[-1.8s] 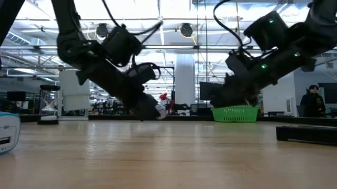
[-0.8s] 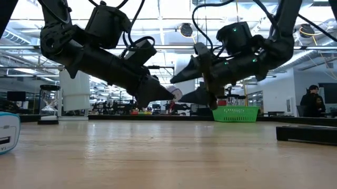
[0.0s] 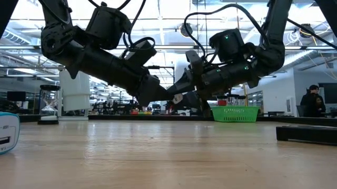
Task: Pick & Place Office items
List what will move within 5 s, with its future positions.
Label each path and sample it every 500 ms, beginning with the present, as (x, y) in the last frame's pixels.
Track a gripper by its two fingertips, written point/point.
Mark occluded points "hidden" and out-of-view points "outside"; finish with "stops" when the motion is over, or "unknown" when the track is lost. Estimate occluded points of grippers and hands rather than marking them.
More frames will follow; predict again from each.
small white bottle: (173, 96) (174, 96) (212, 82) (235, 73) hidden hidden hidden hidden hidden hidden hidden
robot's left gripper: (169, 93)/(174, 97) (156, 87)/(164, 92) (150, 89)/(151, 90) (148, 87)/(149, 87) (148, 88)/(148, 88) (147, 89)/(148, 89) (147, 89)/(148, 89) (146, 91)/(147, 91) stops
robot's right gripper: (165, 92)/(168, 101) (166, 94)/(168, 100) (185, 92)/(188, 96) (251, 65)/(254, 70) outside outside outside outside outside outside (218, 33)/(218, 34)

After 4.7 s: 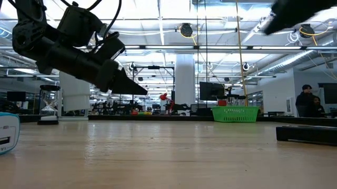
black stapler: (311, 135) (311, 135) (311, 135) (311, 135) (311, 135) (312, 135) (303, 125) (248, 97) (194, 71) (181, 63) (177, 63)
robot's left gripper: (147, 93)/(147, 93) (148, 92)/(148, 92) (147, 91)/(147, 90) (146, 92)/(146, 91) (146, 92)/(146, 91) (146, 92)/(146, 92) (143, 101)/(143, 98) (155, 85)/(155, 72) (165, 68)/(167, 50) (167, 65)/(169, 48) (167, 65)/(169, 48)
robot's right gripper: (271, 31)/(271, 31) (221, 44)/(221, 44) (275, 76)/(275, 76) (336, 107)/(333, 110) outside outside/(335, 133) outside/(331, 137) (249, 101)/(248, 96) (199, 78)/(200, 71) (188, 75)/(190, 67) (184, 75)/(186, 67)

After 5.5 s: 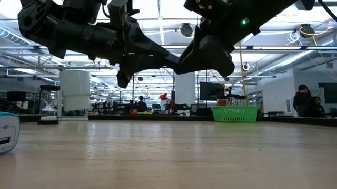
black stapler: (171, 61) (166, 61) (131, 54) (52, 48) hidden hidden hidden (80, 14) (67, 11) hidden hidden
robot's left gripper: (167, 62)/(168, 53) (166, 66)/(167, 61) (142, 51)/(142, 47) (20, 43)/(13, 36) outside outside outside (92, 3)/outside outside outside outside
robot's right gripper: (176, 69)/(179, 61) (177, 59)/(183, 49) (198, 78)/(201, 70) (197, 81)/(198, 79) (196, 79)/(196, 78) (195, 79)/(196, 78) (195, 80)/(195, 79) (194, 81)/(195, 80) (198, 87)/(199, 86) (202, 87)/(203, 87) (202, 87)/(203, 86)

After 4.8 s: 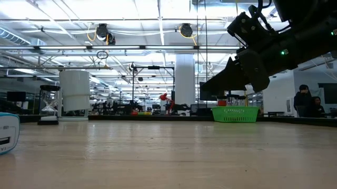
hourglass with black ends: (49, 105) (49, 105) (49, 105) (49, 105) (49, 105) (49, 105) (49, 105) (66, 96) (110, 84) (167, 88) (184, 101)
robot's left gripper: outside outside outside (39, 57)/(39, 57) (54, 68)/(57, 67) (51, 77)/(58, 80) (48, 95)/(54, 99) (49, 98)/(53, 101) (116, 73)/(121, 70) (168, 84)/(174, 81) (186, 99)/(190, 99)
robot's right gripper: (202, 87)/(203, 86) (202, 87)/(203, 86) (202, 87)/(203, 86) (202, 87)/(203, 86) (202, 87)/(203, 86) (202, 87)/(203, 86) (202, 87)/(203, 86) (202, 87)/(203, 86) (204, 83)/(205, 82) (228, 75)/(228, 74) (234, 73)/(233, 72)

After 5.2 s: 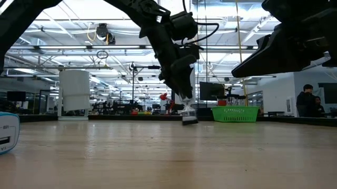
hourglass with black ends: (187, 106) (186, 107) (183, 107) (185, 107) (185, 107) (185, 107) (185, 107) (185, 107) (186, 105) (191, 103) (218, 100)
robot's left gripper: (185, 99)/(191, 99) (186, 99)/(192, 98) (183, 94)/(189, 94) (184, 95)/(190, 93) (174, 62)/(174, 58) (142, 80)/(143, 78) (124, 61)/(124, 60) (123, 69)/(123, 69) (123, 70)/(123, 70) (122, 72)/(122, 72) (122, 74)/(122, 73)
robot's right gripper: (234, 73)/(233, 72) (234, 73)/(233, 73) (234, 73)/(233, 73) (234, 73)/(233, 73) (235, 75)/(234, 75) (214, 78)/(215, 77) (205, 68)/(208, 69) (190, 75)/(199, 78) (175, 86)/(189, 88) (178, 100)/(187, 100) (202, 85)/(208, 84)

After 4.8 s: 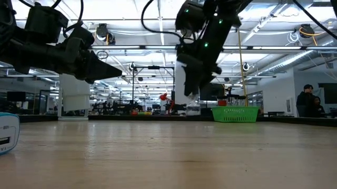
hourglass with black ends: (193, 101) (255, 99) (271, 107) (265, 104) (257, 94) (244, 88) (241, 97) (241, 101) (244, 95) (247, 101) (247, 105)
robot's right gripper: (186, 95)/(192, 94) (244, 93)/(251, 92) (263, 102)/(271, 101) (261, 98)/(274, 98) (251, 87)/(258, 88) (241, 83)/(248, 83) (238, 90)/(245, 90) (238, 94)/(246, 94) (240, 87)/(247, 87) (243, 93)/(251, 94) (243, 95)/(251, 96)

